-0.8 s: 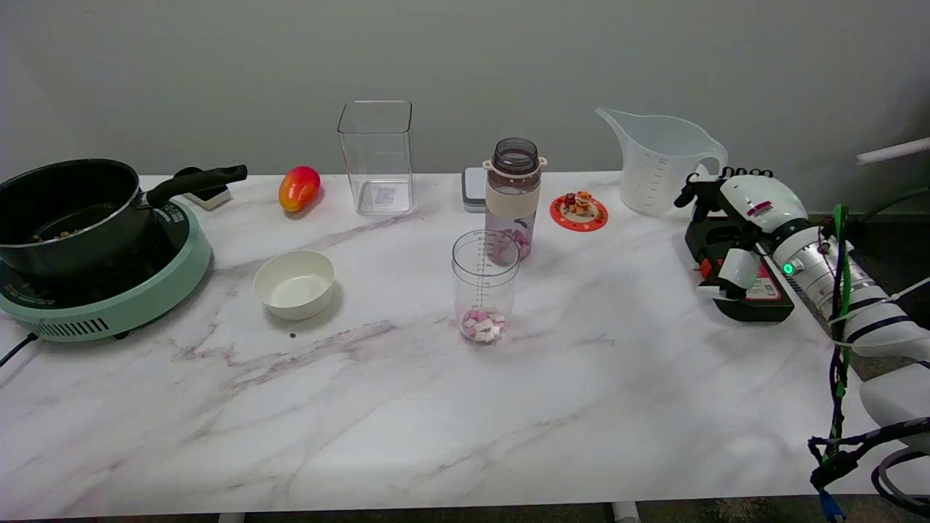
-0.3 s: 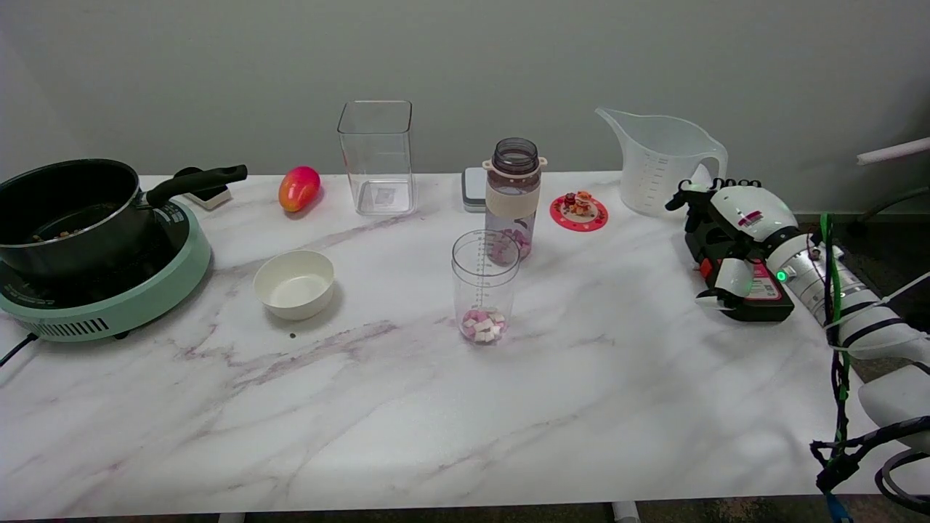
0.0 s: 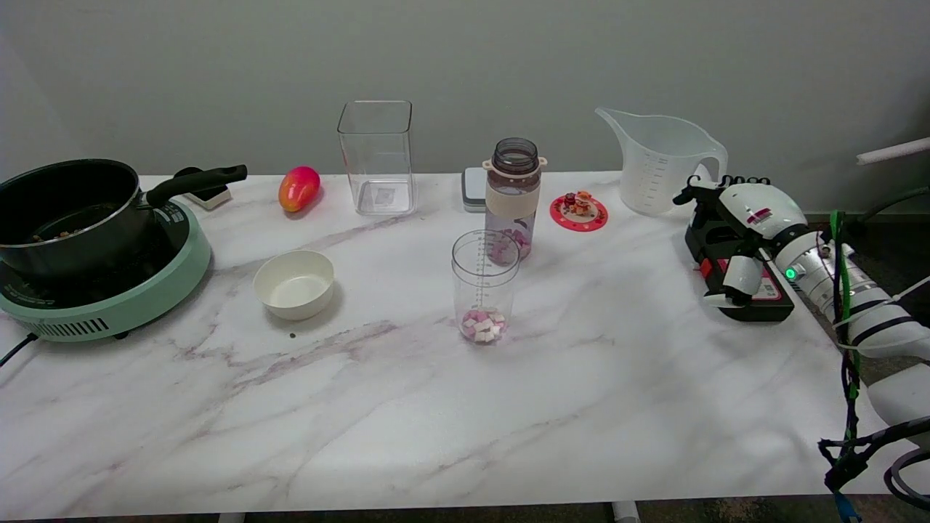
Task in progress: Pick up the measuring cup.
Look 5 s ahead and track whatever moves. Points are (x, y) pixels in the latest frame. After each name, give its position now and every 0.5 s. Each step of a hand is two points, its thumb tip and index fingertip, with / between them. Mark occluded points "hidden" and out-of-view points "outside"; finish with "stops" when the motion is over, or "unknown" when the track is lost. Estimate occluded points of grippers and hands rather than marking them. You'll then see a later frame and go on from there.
five-fingered robot hand: (705, 298)/(674, 202) (706, 293)/(674, 187) (685, 284)/(663, 186) (664, 275)/(652, 185) (642, 264)/(639, 183) (622, 266)/(615, 187) (593, 279)/(587, 205) (554, 288)/(549, 215) (516, 298)/(511, 225) (509, 308)/(500, 209) (497, 305)/(490, 206)

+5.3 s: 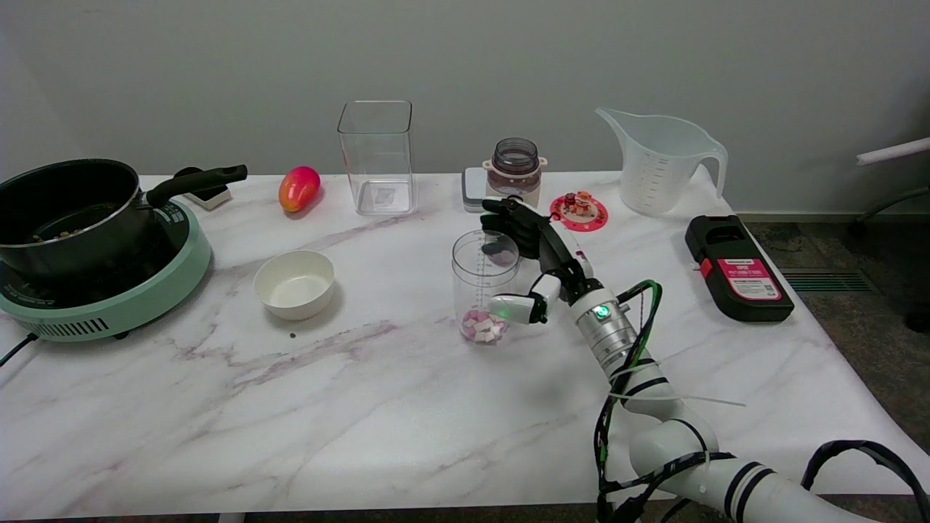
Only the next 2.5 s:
five-fingered robot hand: (490, 304)/(484, 205) (481, 310)/(475, 215) (472, 317)/(467, 225) (466, 320)/(462, 231) (453, 309)/(461, 242) (453, 297)/(466, 249)

